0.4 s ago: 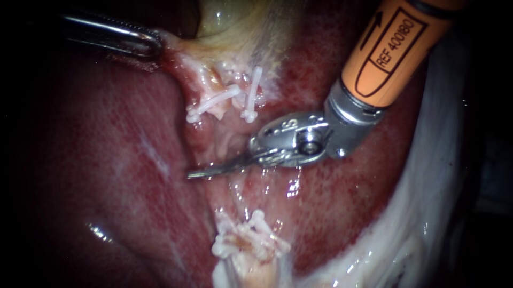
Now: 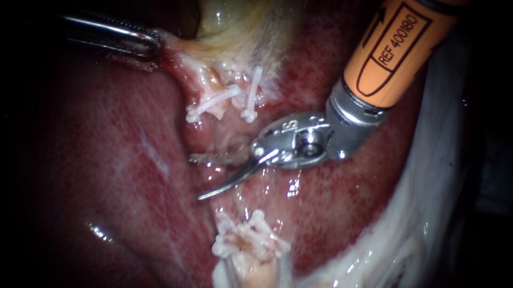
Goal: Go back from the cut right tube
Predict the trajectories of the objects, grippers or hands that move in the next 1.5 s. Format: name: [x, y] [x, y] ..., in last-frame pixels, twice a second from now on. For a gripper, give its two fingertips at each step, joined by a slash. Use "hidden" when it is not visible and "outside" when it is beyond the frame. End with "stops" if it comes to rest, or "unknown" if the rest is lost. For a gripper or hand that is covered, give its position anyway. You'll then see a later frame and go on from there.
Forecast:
right gripper: [190, 158]/[198, 198] [199, 164]/[209, 206] [269, 152]/[276, 201] [311, 145]/[317, 198]

